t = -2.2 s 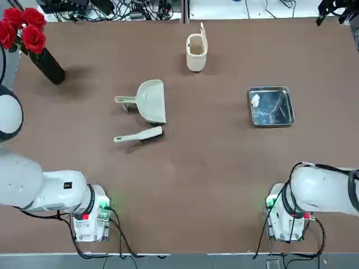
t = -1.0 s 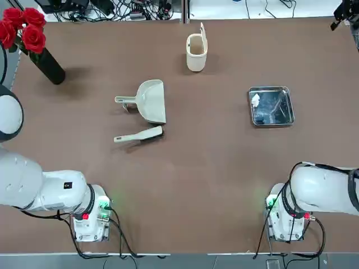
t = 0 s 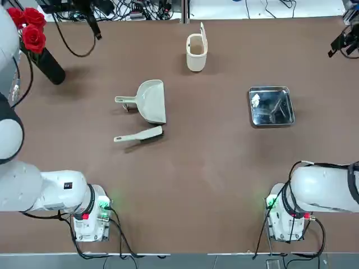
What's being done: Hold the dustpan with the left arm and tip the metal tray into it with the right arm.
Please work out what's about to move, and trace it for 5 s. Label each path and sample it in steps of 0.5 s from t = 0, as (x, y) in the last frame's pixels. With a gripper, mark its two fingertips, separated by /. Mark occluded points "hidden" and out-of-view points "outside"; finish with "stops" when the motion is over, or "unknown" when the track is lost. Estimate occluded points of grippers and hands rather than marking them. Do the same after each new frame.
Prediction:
pale green dustpan: (148, 101) (148, 101) (148, 101) (148, 101) (148, 101) (148, 101) (148, 99) (149, 96) (157, 90) (176, 93) (188, 95)
metal tray: (271, 106) (271, 106) (271, 106) (271, 106) (271, 106) (271, 106) (270, 105) (269, 102) (268, 95) (267, 80) (253, 74)
crumpled white paper: (255, 100) (255, 100) (255, 100) (255, 100) (255, 100) (255, 100) (254, 99) (253, 96) (251, 90) (249, 76) (235, 71)
left gripper: (100, 39)/(94, 24) (109, 65)/(104, 50) (116, 89)/(113, 73) (120, 101)/(119, 87) (122, 106)/(122, 93) (122, 106)/(123, 97) (122, 101)/(123, 95) (123, 96)/(123, 91) (130, 90)/(131, 85) (149, 94)/(150, 89) (164, 97)/(164, 92)
right gripper: (329, 57)/(348, 54) (313, 75)/(329, 75) (299, 90)/(312, 92) (290, 94)/(301, 97) (284, 99)/(292, 103) (283, 102)/(288, 105) (283, 100)/(286, 103) (282, 97)/(285, 100) (281, 92)/(285, 94) (283, 79)/(286, 81) (270, 66)/(273, 68)

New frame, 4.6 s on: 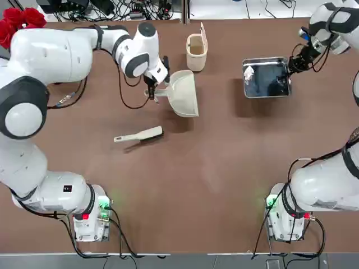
pale green dustpan: (179, 94) (190, 95) (195, 97) (195, 99) (194, 100) (194, 99) (193, 99) (192, 99) (192, 98) (191, 97) (190, 94)
metal tray: (266, 77) (250, 73) (236, 76) (225, 81) (220, 83) (217, 84) (215, 83) (215, 80) (215, 77) (218, 75) (224, 62)
crumpled white paper: (248, 73) (232, 71) (218, 76) (209, 80) (206, 81) (203, 84) (201, 90) (197, 95) (192, 100) (189, 101) (188, 99)
left gripper: (153, 96)/(154, 91) (166, 97)/(167, 92) (172, 100)/(173, 95) (173, 102)/(173, 97) (172, 102)/(173, 97) (172, 102)/(172, 97) (171, 103)/(172, 98) (171, 102)/(171, 97) (171, 101)/(171, 96) (170, 99)/(170, 94) (168, 97)/(168, 92)
right gripper: (283, 76)/(287, 78) (267, 63)/(270, 66) (250, 60)/(253, 63) (234, 61)/(238, 64) (226, 62)/(230, 65) (222, 63)/(225, 66) (220, 63)/(223, 66) (219, 61)/(223, 64) (219, 58)/(222, 61) (222, 55)/(225, 58) (231, 40)/(235, 43)

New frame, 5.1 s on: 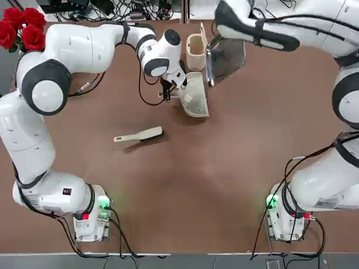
pale green dustpan: (190, 94) (189, 83) (178, 57) (166, 31) (160, 22) (160, 22) (164, 17) (169, 19) (173, 21) (174, 21) (176, 22)
metal tray: (225, 59) (242, 31) (256, 34) (270, 36) (282, 67) (282, 85) (278, 93) (276, 98) (275, 99) stops
crumpled white paper: (187, 99) (186, 88) (176, 64) (165, 39) (158, 28) (158, 30) (163, 27) (171, 30) (179, 35) (180, 34) (181, 34)
left gripper: (167, 97)/(168, 92) (164, 87)/(164, 82) (152, 65)/(151, 60) (140, 43)/(139, 38) (134, 28)/(133, 23) (135, 25)/(135, 20) (140, 16)/(139, 11) (149, 14)/(148, 9) (155, 13)/(155, 8) (159, 13)/(159, 8) (162, 12)/(164, 8)
right gripper: (233, 36)/(237, 39) (256, 10)/(260, 13) (274, 18)/(277, 21) (292, 26)/(295, 29) (301, 62)/(304, 64) (296, 82)/(299, 85) (290, 91)/(293, 93) (288, 95)/(291, 98) (286, 96)/(292, 99) (291, 87)/(299, 90) (295, 78)/(307, 81)

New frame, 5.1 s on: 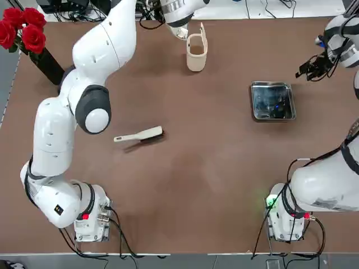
pale green dustpan: (177, 22) hidden hidden (184, 25) (176, 20) (174, 20) (158, 45) (152, 70) (146, 89) (148, 92) (148, 95)
crumpled white paper: (182, 34) hidden hidden (199, 53) stops
left gripper: (163, 12)/(164, 8) (172, 17)/(173, 13) (172, 17)/(174, 13) (168, 15)/(169, 11) (154, 13)/(154, 8) (150, 14)/(150, 9) (127, 41)/(128, 36) (122, 65)/(123, 60) (117, 84)/(118, 79) (119, 91)/(120, 86) (121, 95)/(121, 90)
right gripper: (296, 76)/(309, 79) (302, 56)/(317, 60) (311, 30)/(331, 32) (319, 8)/(343, 8) outside (315, 7)/(339, 6) (307, 8)/(329, 9) stops

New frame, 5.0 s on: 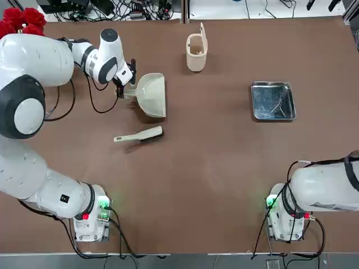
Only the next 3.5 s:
left gripper: (121, 95)/(121, 90) (120, 98)/(120, 92) (116, 92)/(113, 85) (111, 79)/(102, 72) (105, 65)/(90, 58) outside outside outside

